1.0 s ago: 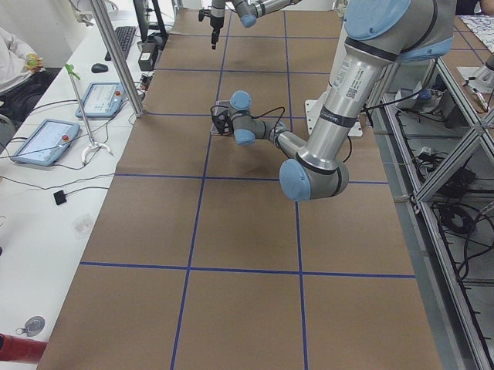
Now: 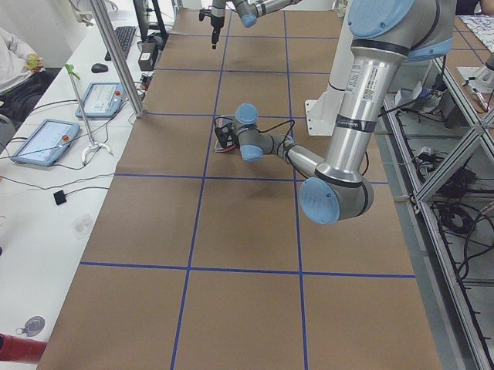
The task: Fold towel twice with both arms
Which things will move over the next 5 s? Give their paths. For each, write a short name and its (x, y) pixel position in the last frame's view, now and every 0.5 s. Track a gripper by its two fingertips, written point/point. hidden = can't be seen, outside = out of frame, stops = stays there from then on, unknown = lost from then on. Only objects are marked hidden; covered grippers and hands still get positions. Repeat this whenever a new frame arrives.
grey and pink towel: (228, 143) (228, 141) (227, 134) (229, 129) (231, 124) (232, 121) stops
robot's left gripper: (234, 143)/(234, 143) (232, 132)/(232, 132) (230, 121)/(230, 121) (236, 113)/(236, 113) (238, 108)/(238, 108) (234, 104)/(234, 104) (234, 102)/(234, 101) (233, 102)/(232, 102) (231, 102)/(231, 102) (231, 102)/(231, 101) (233, 102)/(228, 91)

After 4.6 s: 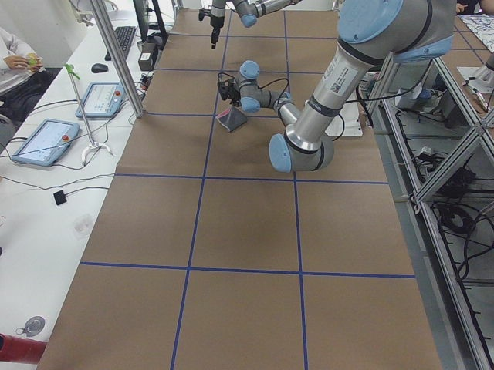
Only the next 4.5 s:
robot's left gripper: (231, 101)/(230, 99) (233, 103)/(228, 88) (229, 111)/(226, 96) (215, 152)/(219, 136) (195, 196)/(206, 179) (188, 250)/(203, 228) (208, 287)/(219, 258) (211, 279)/(220, 250) (220, 278)/(227, 248) (220, 276)/(228, 247)
robot's right gripper: (215, 50)/(218, 42) (215, 50)/(218, 42) (216, 47)/(218, 39) (221, 30)/(221, 23) (232, 11)/(230, 3) outside stops

